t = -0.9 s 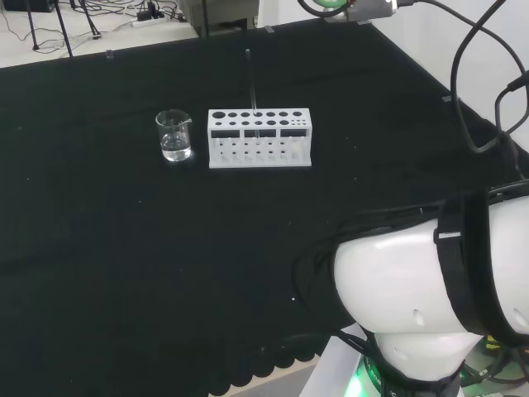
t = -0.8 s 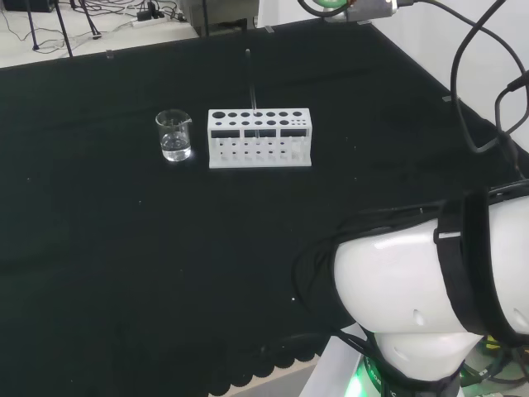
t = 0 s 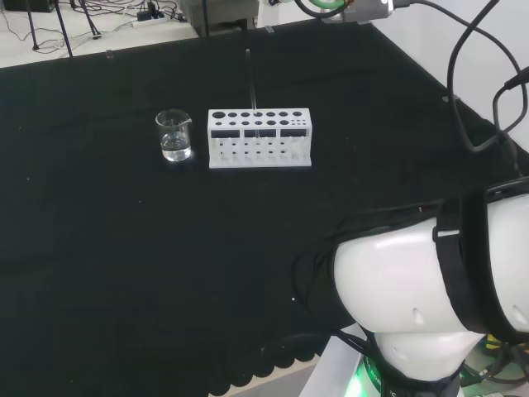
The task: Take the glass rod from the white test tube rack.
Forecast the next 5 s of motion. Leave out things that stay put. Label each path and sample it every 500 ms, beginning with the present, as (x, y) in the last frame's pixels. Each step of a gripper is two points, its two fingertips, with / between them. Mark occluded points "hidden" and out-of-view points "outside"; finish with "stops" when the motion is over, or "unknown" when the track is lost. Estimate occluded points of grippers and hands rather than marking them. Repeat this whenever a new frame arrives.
robot gripper: outside outside outside outside (222, 8)/(233, 12) (224, 16)/(235, 19) (227, 28)/(239, 31) (231, 40)/(242, 44) (232, 52)/(244, 56) (234, 65)/(246, 69) (240, 70)/(252, 73)

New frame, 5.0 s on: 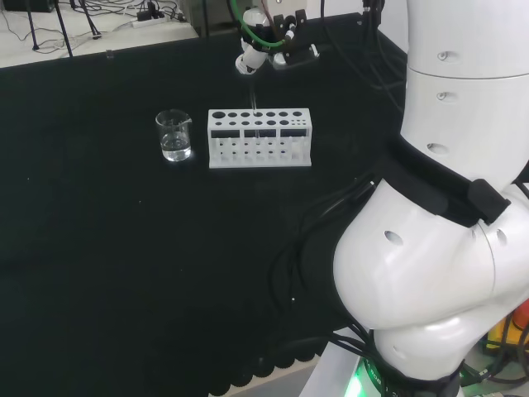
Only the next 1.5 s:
clear glass rod: (254, 102) (255, 102) (254, 92) (254, 77)
robot gripper: (240, 70)/(252, 73) (246, 74)/(255, 72) (246, 63)/(255, 61) (247, 46)/(255, 44)

